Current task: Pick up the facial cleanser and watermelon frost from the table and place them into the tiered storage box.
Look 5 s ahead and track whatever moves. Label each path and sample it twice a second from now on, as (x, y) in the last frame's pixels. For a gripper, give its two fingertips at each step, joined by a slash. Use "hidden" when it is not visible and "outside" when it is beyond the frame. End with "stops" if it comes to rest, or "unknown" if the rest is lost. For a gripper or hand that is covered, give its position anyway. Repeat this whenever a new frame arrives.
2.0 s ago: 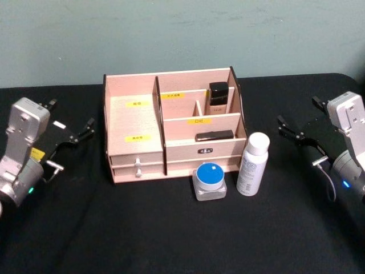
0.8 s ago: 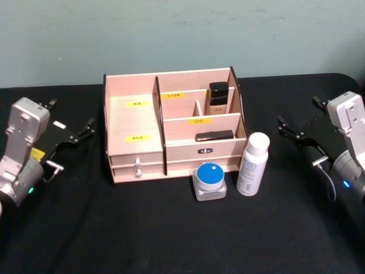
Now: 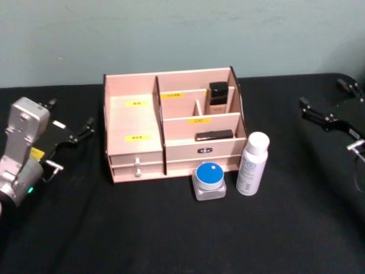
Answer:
robot's right gripper: (305, 102)/(341, 84) (319, 127)/(354, 106) (309, 156)/(342, 133) (276, 168)/(304, 143) (259, 165)/(286, 142) (251, 162)/(278, 140) (242, 162)/(268, 142) (238, 162)/(263, 141) (239, 161)/(262, 142) (243, 157)/(258, 144) (243, 157)/(258, 144)

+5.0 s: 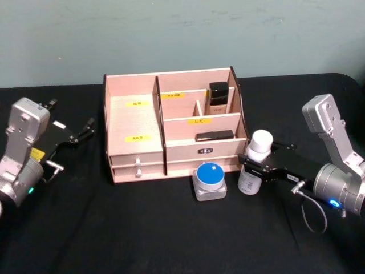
white cleanser bottle: (255, 162) (252, 158) (248, 138) (235, 95) (209, 77) (194, 75) (189, 76) (187, 82) (185, 87) (184, 96) (182, 101)
robot's right gripper: (243, 157)/(258, 144) (241, 154)/(256, 142) (234, 137)/(249, 121) (218, 89)/(234, 71) (193, 73)/(208, 56) (178, 73)/(192, 57) (174, 72)/(187, 56) (171, 76)/(184, 60) (170, 85)/(183, 70) (170, 95)/(182, 80) (171, 102)/(183, 87)

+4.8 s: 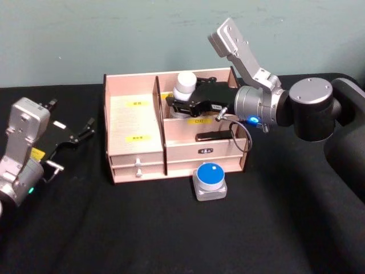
robot's right gripper: (170, 101)/(183, 86) (170, 102)/(184, 86) (169, 105)/(189, 81) (189, 117)/(211, 90) (209, 172)/(233, 144) (213, 197)/(237, 171) (209, 196)/(232, 170) (203, 194)/(226, 167) (205, 190)/(228, 164) (201, 189)/(224, 163) (197, 188)/(220, 163)

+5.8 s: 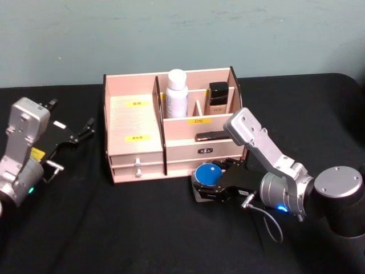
clear jar with blue lid: (208, 183) (208, 183) (206, 182) (195, 172) (169, 149) (151, 133) (141, 122) stops
robot's right gripper: (198, 186)/(216, 166) (199, 185)/(215, 166) (199, 185)/(215, 166) (190, 174)/(206, 154) (159, 151)/(175, 128) (136, 133)/(153, 111) (131, 123)/(147, 102) (130, 119)/(146, 100) (131, 121)/(148, 102) (131, 121)/(148, 102) (129, 124)/(151, 99)

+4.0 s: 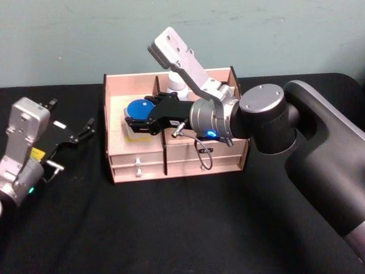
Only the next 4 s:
robot's right gripper: (131, 121)/(148, 102) (131, 121)/(148, 102) (129, 124)/(151, 99) (127, 119)/(151, 92) (143, 97)/(170, 67) (222, 72)/(257, 47) (267, 89)/(304, 69) (273, 110)/(308, 92) (273, 109)/(309, 91)

